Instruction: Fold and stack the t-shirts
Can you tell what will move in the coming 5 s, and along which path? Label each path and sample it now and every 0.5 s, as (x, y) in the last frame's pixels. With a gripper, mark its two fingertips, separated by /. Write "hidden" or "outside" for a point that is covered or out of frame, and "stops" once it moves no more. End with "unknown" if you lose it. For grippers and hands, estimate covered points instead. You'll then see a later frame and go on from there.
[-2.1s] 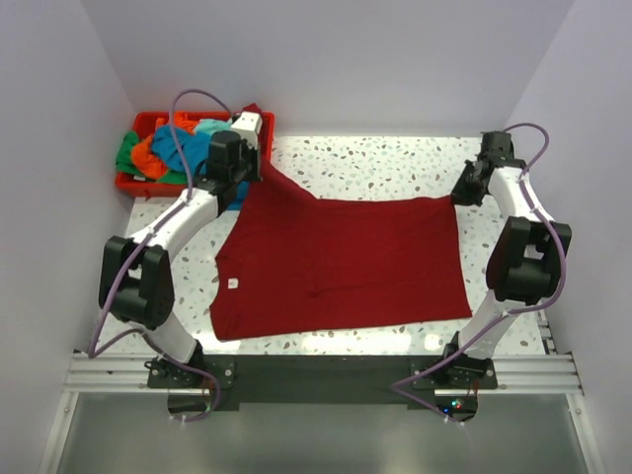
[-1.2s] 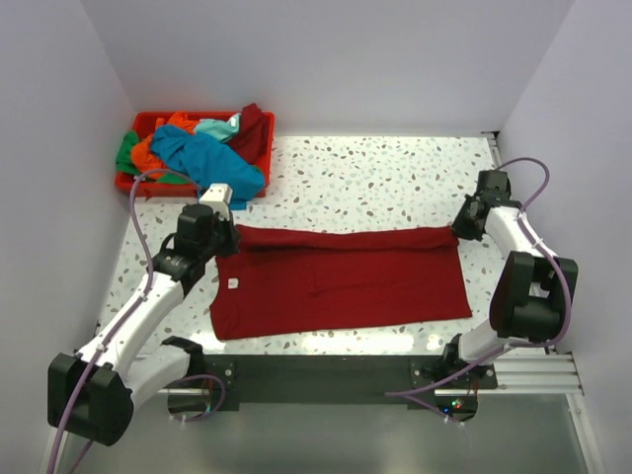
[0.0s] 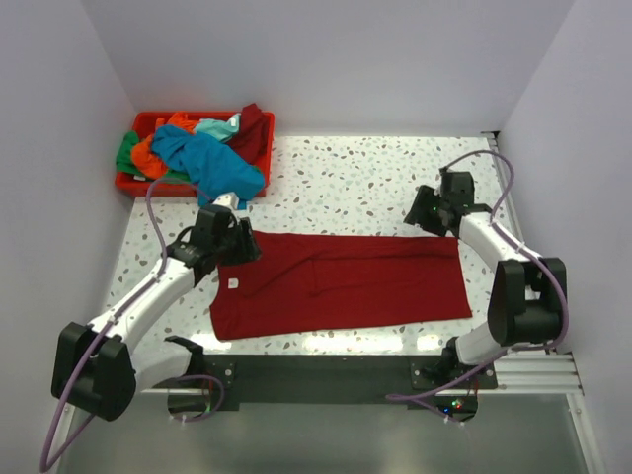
robot's left gripper: (242, 255)/(260, 252) (247, 243)/(265, 240) (246, 244)/(265, 241) (247, 248)/(266, 245) (252, 251)/(272, 248) (261, 249)/(280, 246) (264, 251)/(284, 249) (276, 244)/(294, 243) (281, 240)/(288, 240) (283, 244)/(286, 244) (286, 241)/(286, 241)
robot's right gripper: (406, 220)/(423, 227) (401, 236)/(417, 242) (403, 250)/(419, 255) (407, 253)/(423, 258) (430, 232)/(445, 238) (442, 238)/(455, 244) (447, 242)/(452, 245) (450, 243)/(450, 243) stops

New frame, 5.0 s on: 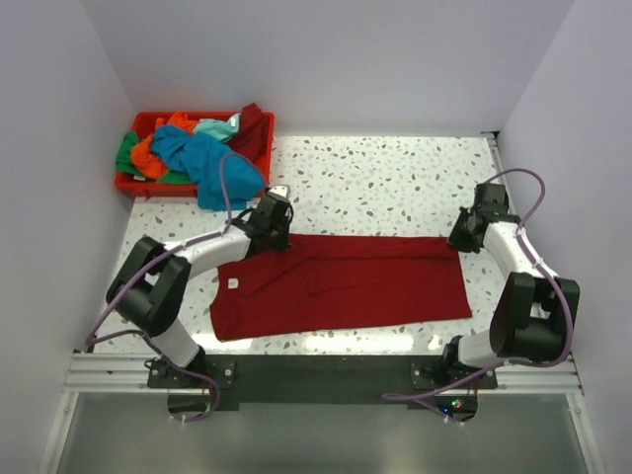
robot's left gripper: (286, 242)/(286, 242) (290, 257)/(290, 257) (298, 276)/(298, 276) (304, 286)/(304, 286) (308, 286)/(318, 286) (305, 255)/(319, 254) (258, 258)/(272, 254) (256, 277)/(270, 273) stops
robot's right gripper: (450, 246)/(450, 246) (449, 251)/(449, 251) (447, 253)/(447, 253) (444, 254)/(444, 254) (441, 255)/(441, 255) (412, 249)/(412, 249) (314, 263)/(322, 261) (286, 291)/(300, 284) (295, 290)/(306, 284) (309, 292)/(309, 292) (320, 294)/(320, 294)

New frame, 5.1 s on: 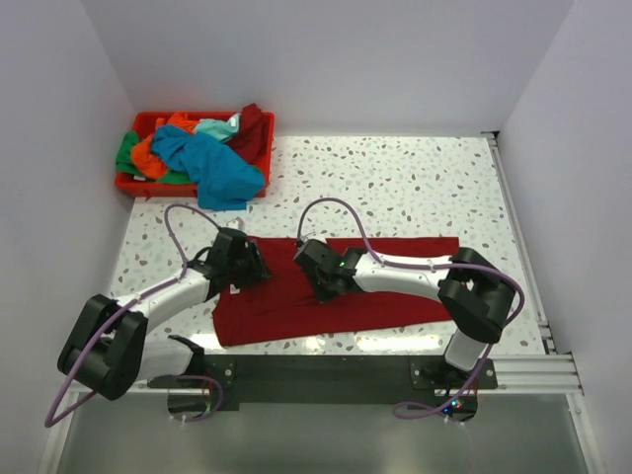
robot's left gripper: (256, 278)/(270, 273) (251, 277)/(266, 272) (249, 247)/(264, 243) (258, 249)/(273, 245) (259, 254)/(274, 251) stops
robot's right gripper: (320, 295)/(322, 295) (330, 275)/(348, 269) (369, 240)/(387, 239) (374, 240)/(392, 240) (377, 252)/(394, 252) (380, 257)/(397, 257) (382, 261)/(399, 262) (358, 244)/(374, 243) (343, 262)/(358, 260) (342, 270)/(357, 268) (348, 264)/(365, 263)

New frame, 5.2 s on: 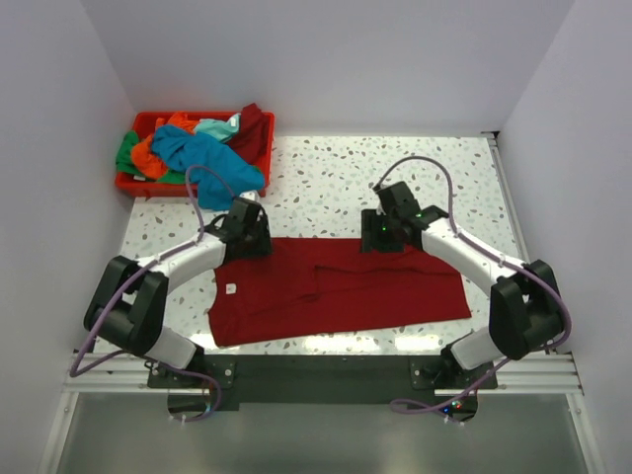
dark red t-shirt: (338, 285) (345, 277) (353, 268) (369, 257) (370, 257) (376, 253) (383, 250) (384, 248) (379, 247) (375, 246) (368, 245)
robot's left gripper: (255, 252)/(271, 249) (270, 260)/(286, 258) (301, 232)/(317, 232) (332, 206)/(347, 208) (333, 197)/(351, 199) (310, 229)/(328, 227) (320, 217)/(338, 215) (326, 188)/(342, 187) (328, 176)/(343, 178) (329, 184)/(344, 184) (322, 195)/(338, 193)
robot's right gripper: (360, 250)/(378, 250) (386, 264)/(403, 267) (402, 267)/(420, 270) (413, 274)/(433, 278) (413, 261)/(434, 264) (410, 266)/(431, 268) (407, 266)/(426, 268) (403, 266)/(420, 269) (383, 269)/(400, 273) (387, 277)/(405, 280) (383, 302)/(401, 304)

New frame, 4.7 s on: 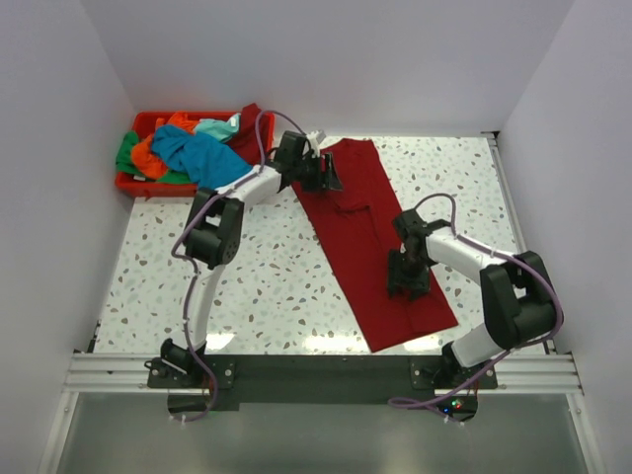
dark red t-shirt: (372, 245) (363, 245) (335, 242) (329, 240) (329, 240) (329, 240) (329, 240) (329, 240) (329, 240) (329, 238) (331, 227)
robot's left gripper: (326, 190)/(342, 188) (321, 192)/(337, 191) (318, 179)/(334, 182) (305, 165)/(325, 169) (262, 216)/(284, 218) (258, 275)/(280, 276) (258, 305)/(279, 306) (255, 312)/(270, 312) (264, 317)/(269, 317) (271, 316)/(271, 316) (280, 287)/(280, 287)
robot's right gripper: (390, 296)/(408, 299) (370, 307)/(389, 307) (316, 308)/(333, 307) (317, 295)/(336, 292) (349, 337)/(366, 334) (343, 343)/(357, 340) (348, 345)/(353, 344) (348, 345)/(353, 344) (348, 345)/(353, 344) (351, 342)/(351, 342) (351, 315)/(351, 315)

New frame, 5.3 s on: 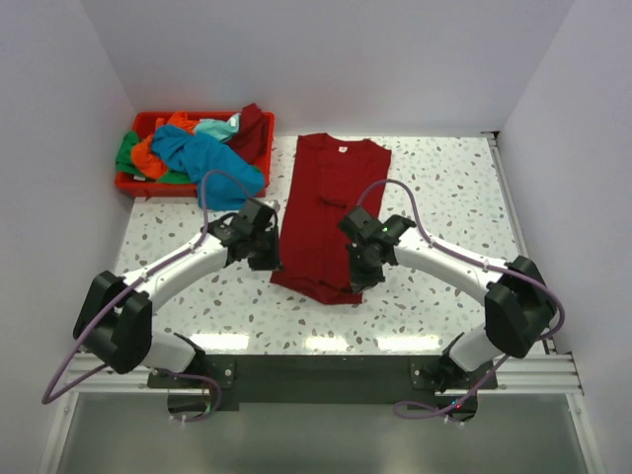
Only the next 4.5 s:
dark red t-shirt: (332, 219) (333, 208) (333, 201) stops
robot's left gripper: (281, 268)/(281, 268) (288, 227)/(288, 227) (293, 201)/(293, 201) (291, 202)/(295, 201) (279, 184)/(301, 181) (269, 233)/(287, 231) (270, 235)/(286, 234) (269, 242)/(283, 241) (268, 242)/(280, 241) (273, 247)/(282, 247)
robot's right gripper: (355, 291)/(355, 291) (356, 250)/(356, 250) (365, 225)/(365, 225) (366, 219)/(367, 219) (357, 203)/(374, 205) (359, 253)/(375, 256) (353, 262)/(364, 263) (355, 267)/(365, 269) (361, 268)/(362, 268) (361, 268)/(362, 268)

